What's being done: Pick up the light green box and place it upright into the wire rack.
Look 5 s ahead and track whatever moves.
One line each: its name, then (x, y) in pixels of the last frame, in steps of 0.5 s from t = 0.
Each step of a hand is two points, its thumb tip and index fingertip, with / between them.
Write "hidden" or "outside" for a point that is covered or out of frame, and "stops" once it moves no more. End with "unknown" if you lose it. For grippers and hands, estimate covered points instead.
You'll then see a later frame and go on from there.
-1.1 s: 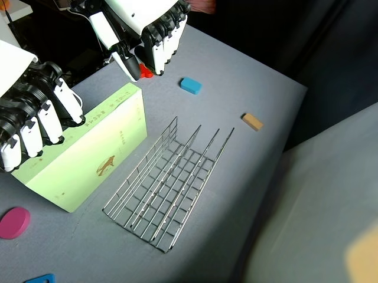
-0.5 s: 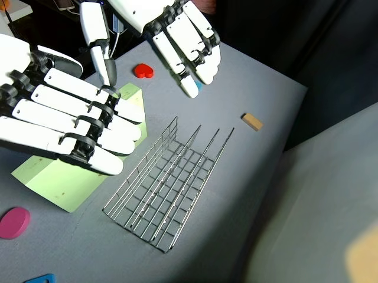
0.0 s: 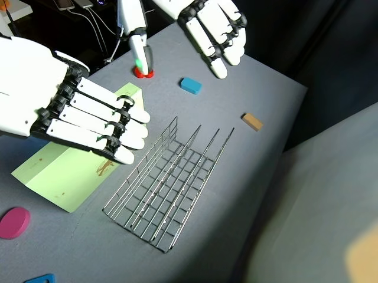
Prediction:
light green box: (86, 146) (86, 146) (86, 146) (86, 146) (86, 146) (80, 139) (74, 132) (85, 125) (118, 122) (135, 129) (142, 144)
left robot hand: (89, 73)/(149, 119) (89, 91)/(154, 114) (95, 105)/(161, 125) (96, 107)/(159, 123) (97, 110)/(144, 121) (88, 97)/(137, 104) (79, 85)/(131, 87) (93, 69)/(148, 67) (129, 61)/(186, 58) (146, 77)/(197, 78) (155, 100)/(199, 102)
right robot hand: (146, 74)/(223, 77) (167, 73)/(239, 76) (177, 68)/(246, 71) (179, 68)/(247, 71) (182, 65)/(250, 67) (182, 65)/(248, 67) (181, 64)/(246, 68) (183, 63)/(247, 67) (190, 66)/(249, 66) (194, 68)/(249, 66) (189, 61)/(249, 66)

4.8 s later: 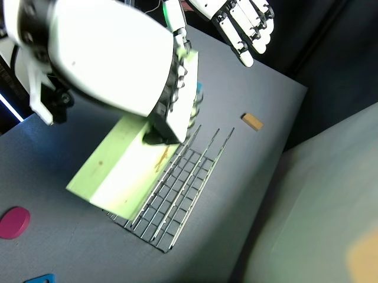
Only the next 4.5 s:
light green box: (138, 139) (147, 151) (152, 158) (155, 161) (155, 162) (157, 162) (161, 162) stops
left robot hand: (151, 91)/(199, 94) (159, 112)/(199, 114) (163, 124)/(198, 125) (165, 128)/(198, 129) (165, 129)/(198, 130) (162, 127)/(201, 132) (155, 125)/(209, 137) (124, 115)/(197, 129) (69, 106)/(138, 135) (50, 103)/(81, 125)
right robot hand: (190, 61)/(250, 66) (188, 62)/(249, 67) (187, 62)/(248, 68) (188, 63)/(249, 68) (190, 66)/(252, 73) (188, 72)/(250, 80) (185, 82)/(246, 93) (174, 97)/(236, 113) (154, 97)/(212, 111) (152, 88)/(180, 90)

